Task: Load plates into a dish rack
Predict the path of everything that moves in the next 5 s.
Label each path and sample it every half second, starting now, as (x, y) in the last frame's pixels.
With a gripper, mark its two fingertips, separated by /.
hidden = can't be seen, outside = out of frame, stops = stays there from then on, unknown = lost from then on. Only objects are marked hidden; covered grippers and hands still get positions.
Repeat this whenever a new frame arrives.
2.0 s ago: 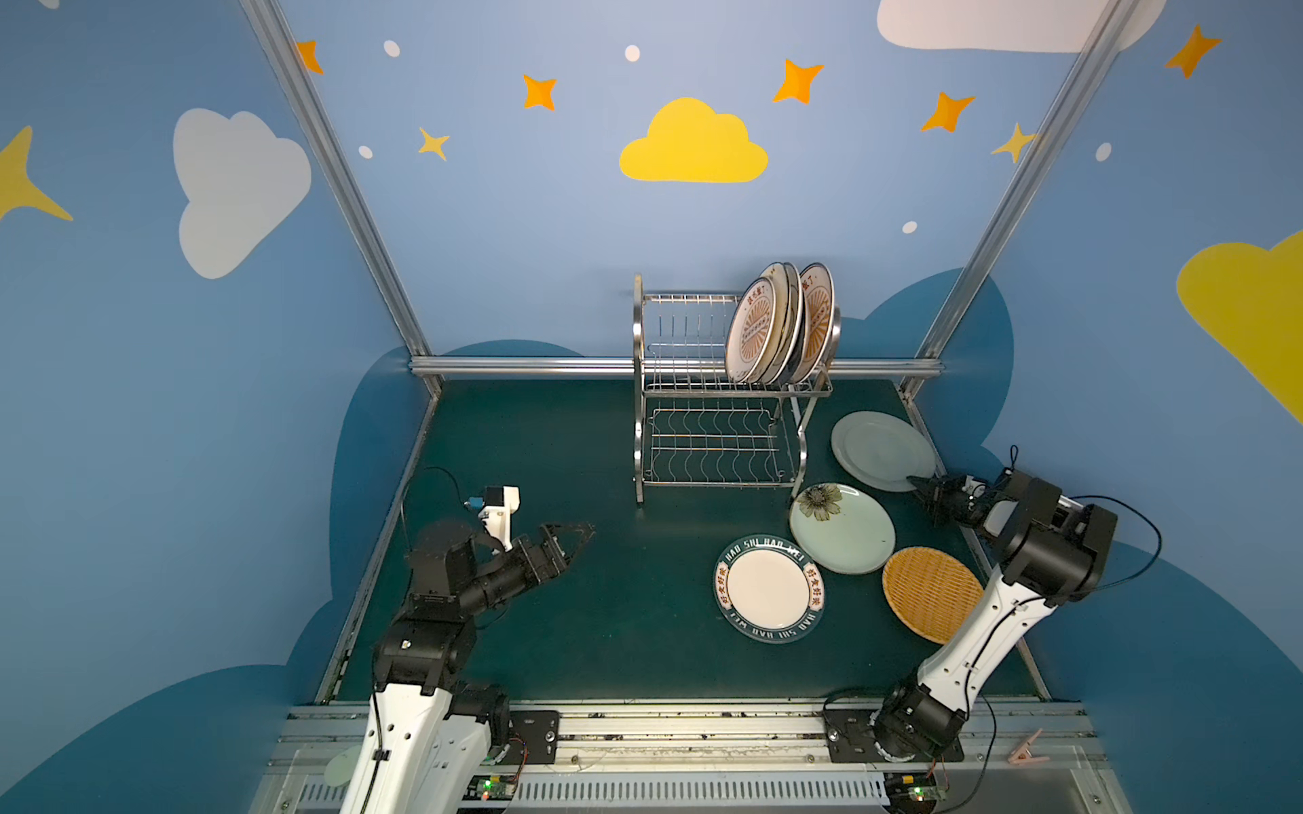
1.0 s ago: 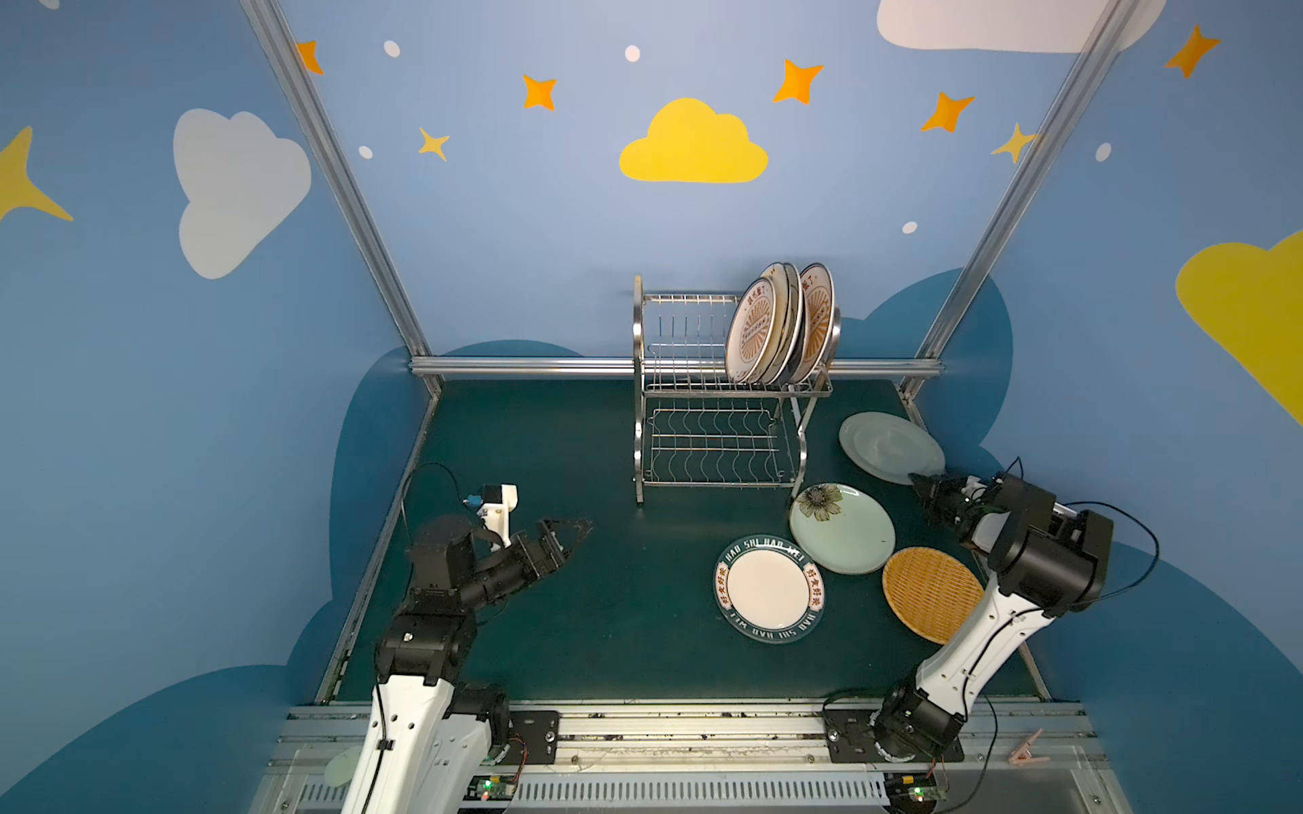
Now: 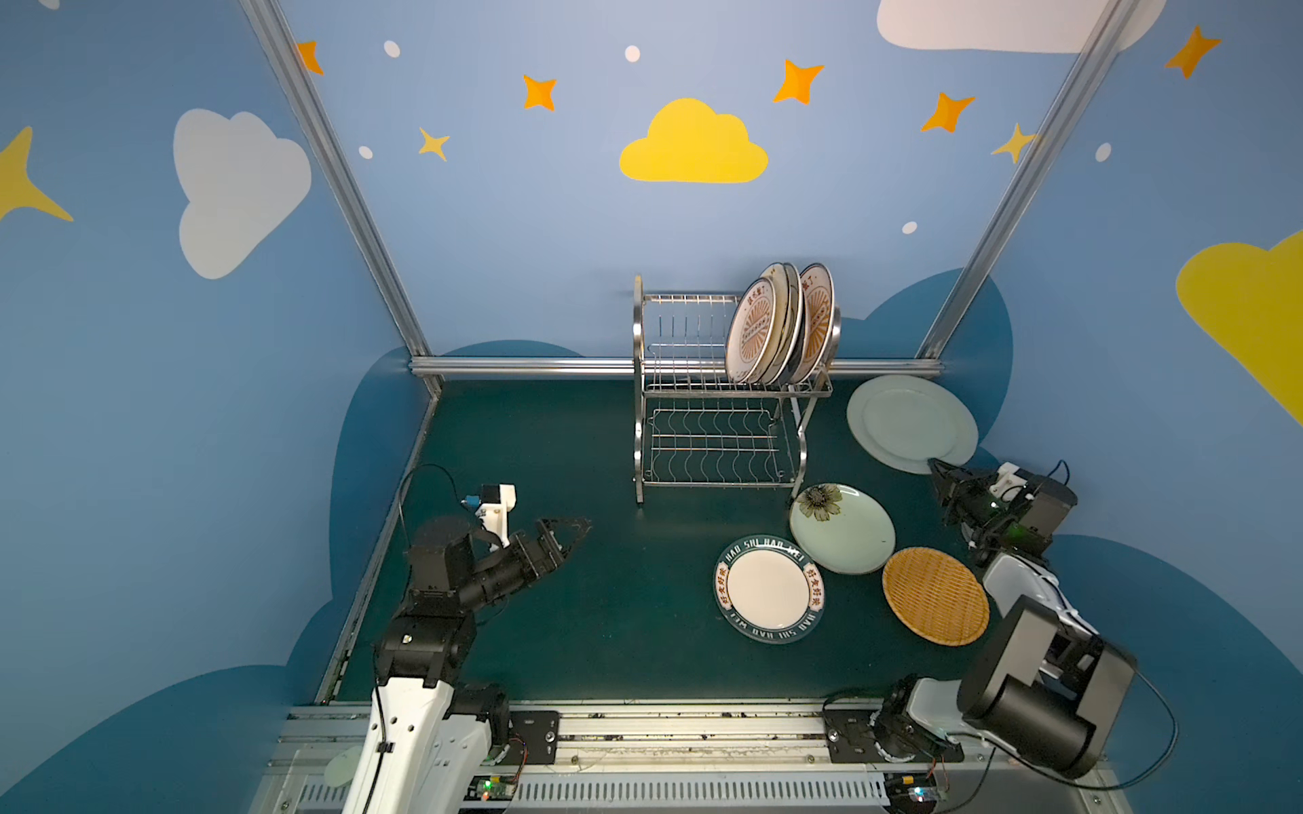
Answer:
plain grey-green plate: (912, 423) (892, 452) (877, 464) (857, 472) (835, 479) (823, 485) (818, 489) (813, 490) (798, 488) (766, 482) (733, 476)
left gripper: (592, 525)/(584, 519) (590, 527)/(582, 521) (601, 527)/(594, 519) (727, 558)/(723, 545) (765, 522)/(747, 523) (795, 504)/(774, 508) (808, 505)/(789, 509) (811, 512)/(799, 516) (800, 515)/(793, 520) (768, 512)/(767, 517) (736, 508)/(740, 514)
right gripper: (928, 460)/(932, 468) (914, 490)/(916, 499) (902, 503)/(904, 511) (886, 511)/(888, 519) (866, 516)/(868, 524) (855, 520)/(857, 528) (850, 522)/(852, 531) (850, 519)/(853, 532) (849, 507)/(854, 526) (843, 486)/(850, 509) (837, 466)/(846, 491)

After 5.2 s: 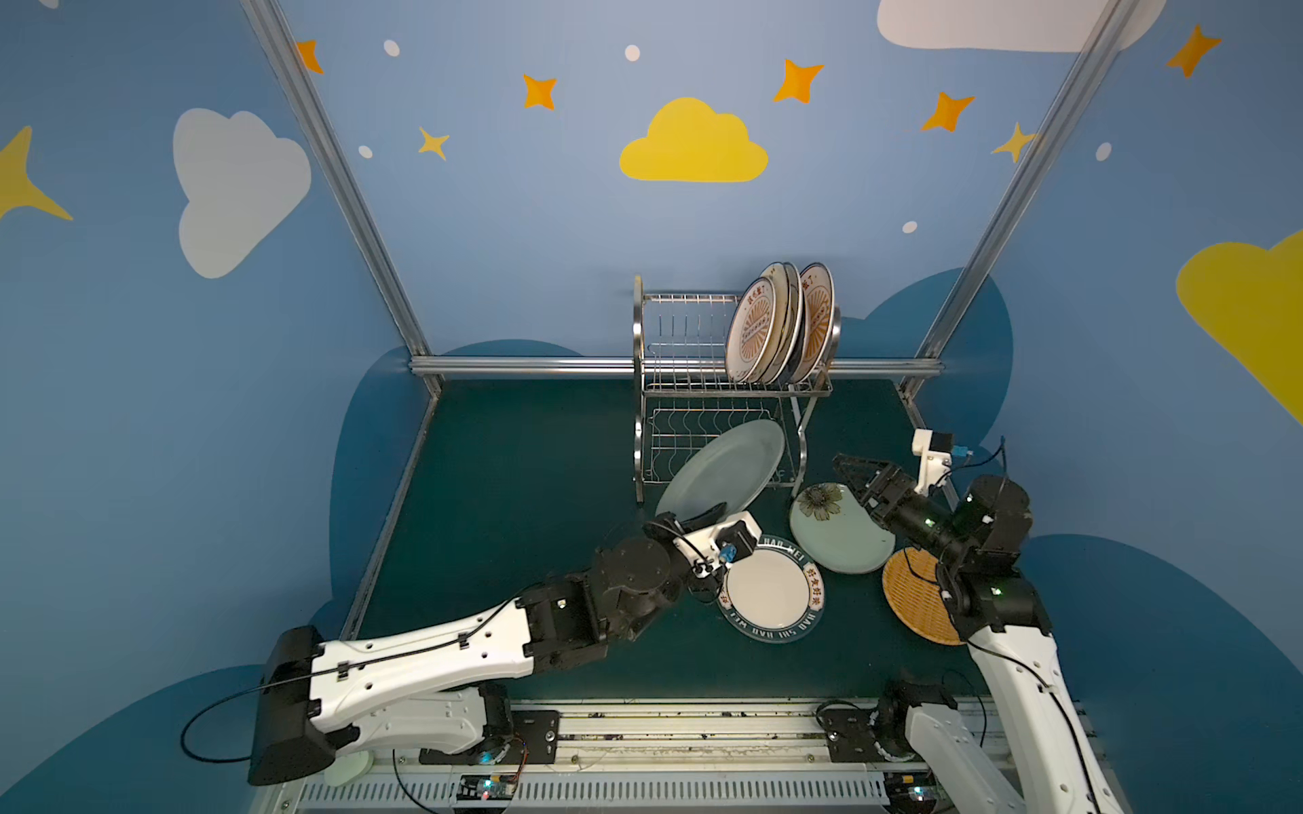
plain grey-green plate: (721, 474) (716, 396) (732, 319) (745, 294) (744, 307) stops
left gripper: (723, 507)/(729, 513) (699, 437)/(708, 442) (727, 348)/(737, 350) (746, 306)/(756, 309) (746, 312)/(757, 314) (743, 314)/(753, 316) (743, 317)/(753, 319) (757, 322)/(768, 326) (757, 322)/(768, 326) (757, 322)/(768, 326) (751, 309)/(774, 313)
right gripper: (835, 458)/(845, 484) (774, 502)/(786, 530) (741, 524)/(753, 550) (724, 536)/(737, 562) stops

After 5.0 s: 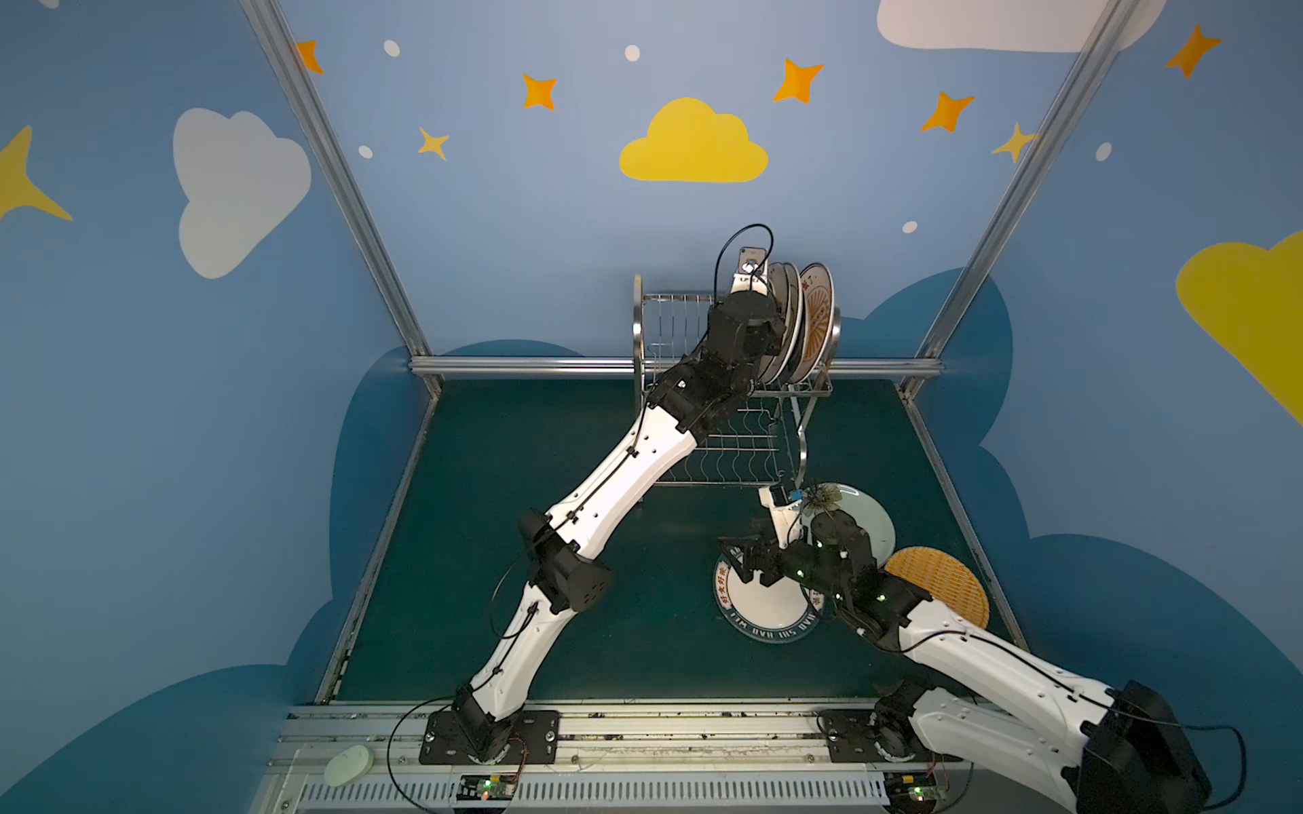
white plate with lettered green rim: (770, 588) (770, 588) (770, 588) (770, 588) (770, 588) (770, 588) (770, 588) (761, 585) (730, 574) (719, 566) (721, 555)
left gripper: (751, 309)/(774, 313) (745, 281)/(776, 285) (727, 286)/(759, 282) (672, 445)/(700, 447) (580, 546)/(631, 564) (570, 565)/(623, 582) (562, 567)/(615, 582) (560, 566)/(611, 580) (560, 566)/(611, 580) (561, 564)/(611, 577) (564, 560)/(613, 569)
right gripper: (717, 539)/(731, 564) (717, 539)/(731, 564) (719, 539)/(733, 564) (728, 538)/(743, 565) (768, 545)/(784, 578) (794, 574)/(810, 603) (789, 582)/(808, 609) (781, 579)/(802, 607) (760, 570)/(776, 589) (759, 567)/(768, 576) (763, 559)/(769, 567)

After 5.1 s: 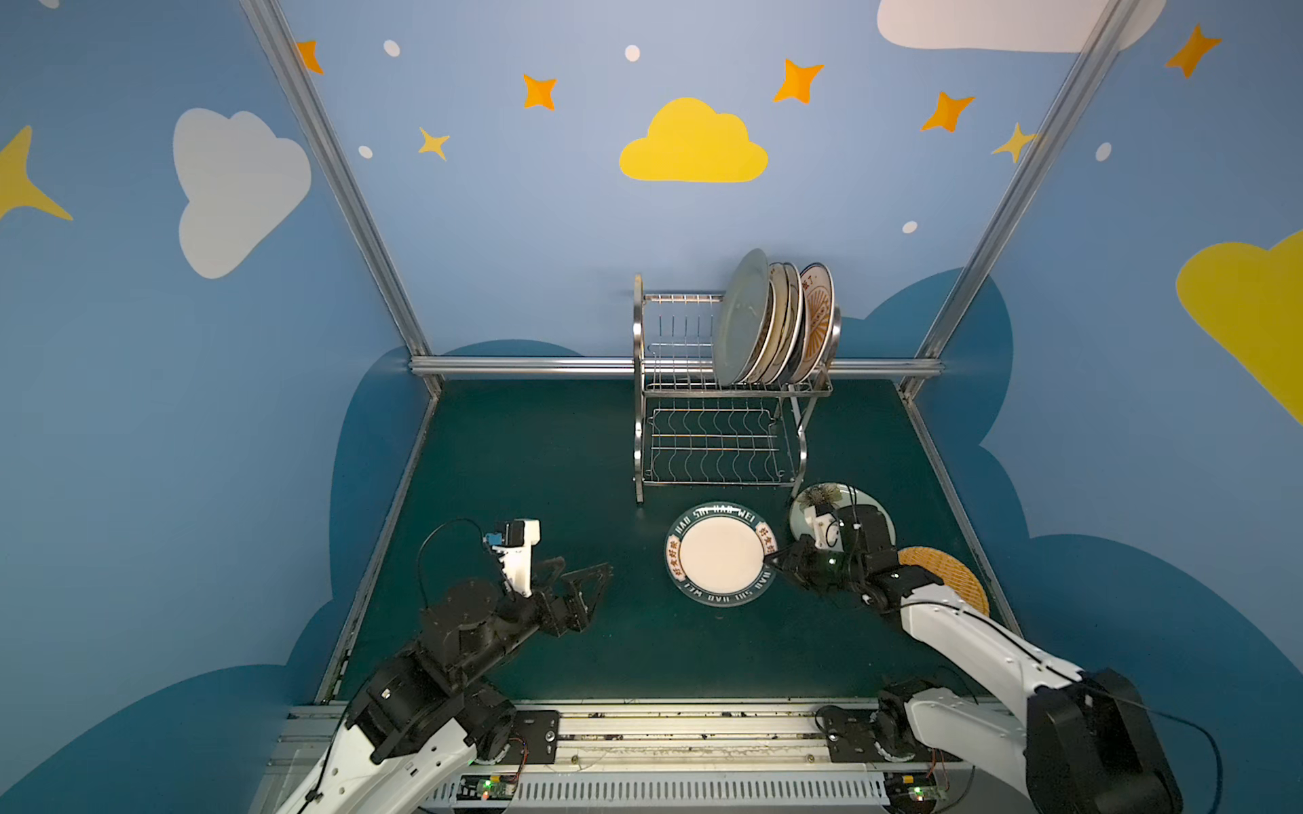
white plate with lettered green rim: (721, 554) (746, 546) (768, 540) (770, 547) (772, 546) (774, 556) (751, 565) (696, 549) (681, 490) (704, 368) (733, 303)
left gripper: (564, 560)/(613, 568) (648, 562)/(677, 579) (727, 565)/(736, 587) (766, 574)/(754, 582) (772, 578)/(763, 585) (775, 592)/(767, 596) (742, 597)/(742, 603) (677, 579)/(683, 587) (664, 529)/(675, 534) (698, 404)/(709, 406) (730, 326)/(742, 328)
right gripper: (763, 558)/(770, 566) (789, 555)/(795, 564) (811, 554)/(817, 562) (815, 560)/(819, 568) (817, 560)/(821, 568) (815, 553)/(824, 566) (796, 516)/(819, 556) (787, 512)/(810, 556) (780, 528)/(802, 566) (799, 523)/(783, 556) (803, 521)/(774, 551)

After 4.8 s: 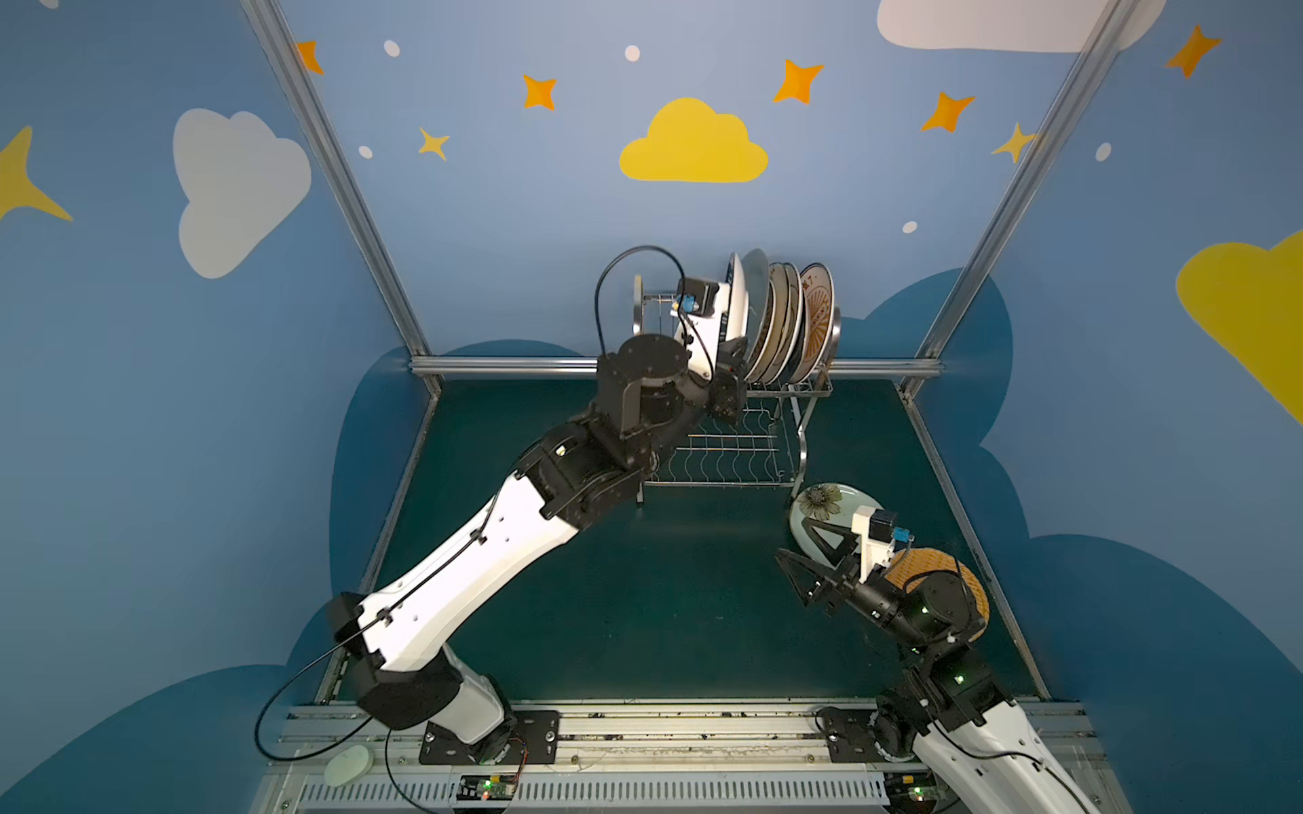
left gripper: (731, 338)/(743, 340) (728, 303)/(740, 305) (724, 302)/(736, 304) (723, 309)/(735, 311) (723, 313)/(735, 315) (720, 311)/(738, 314) (716, 306)/(742, 308) (715, 296)/(746, 298) (696, 308)/(732, 311) (606, 444)/(655, 450) (546, 532)/(601, 539)

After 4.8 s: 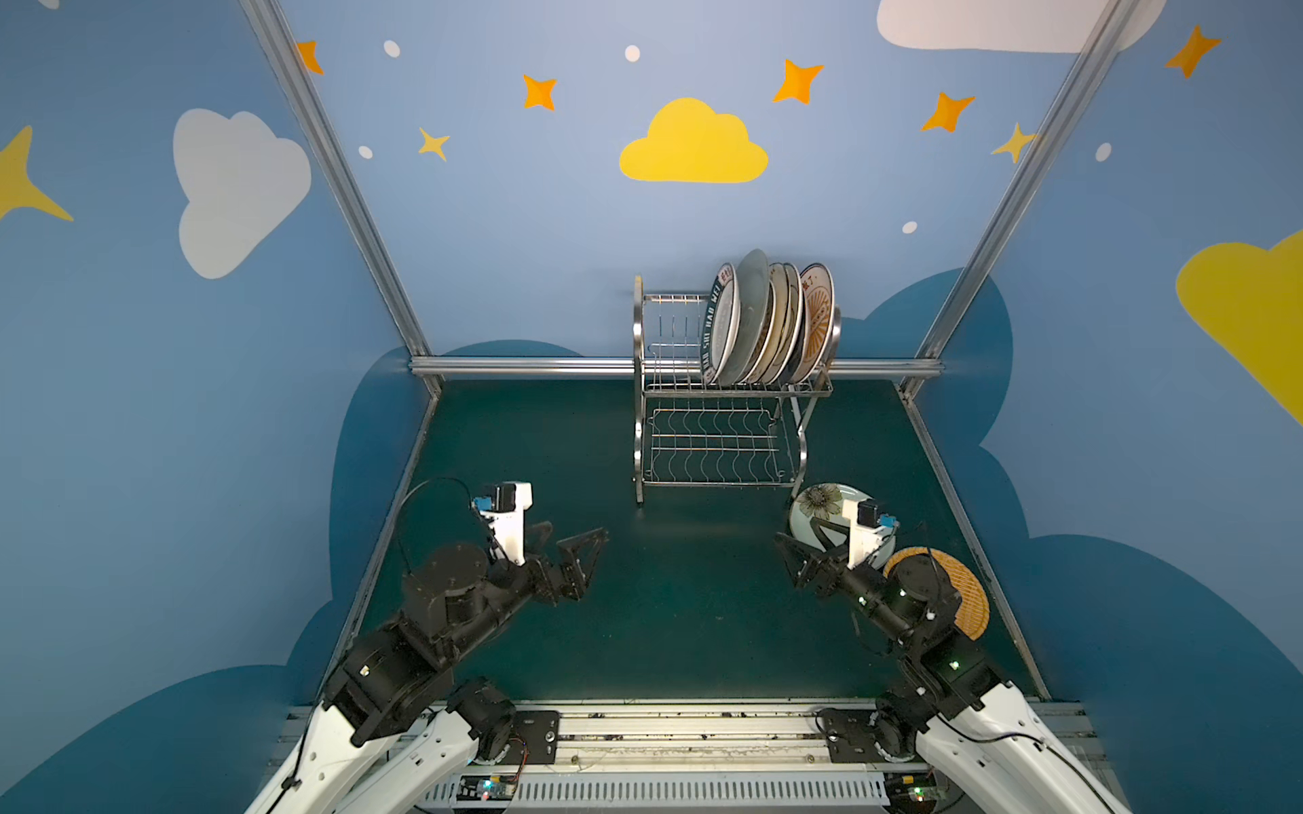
pale green flower plate: (841, 527) (841, 527) (841, 527) (841, 527) (842, 526) (845, 523) (845, 521) (854, 535) (860, 532) (840, 511) (816, 513)
left gripper: (552, 525)/(609, 533) (538, 544)/(590, 549) (524, 562)/(572, 565) (519, 566)/(566, 568) (516, 566)/(563, 567) (513, 568)/(562, 566) (513, 568)/(562, 566) (511, 565)/(560, 564) (512, 556)/(559, 545) (558, 537)/(577, 534) (611, 531)/(621, 537)
right gripper: (812, 521)/(776, 535) (827, 532)/(812, 551) (842, 543)/(848, 567) (846, 545)/(856, 571) (849, 545)/(858, 570) (853, 543)/(861, 564) (857, 549)/(863, 560) (868, 562)/(872, 570) (879, 562)/(881, 570) (865, 543)/(867, 551) (845, 541)/(849, 549)

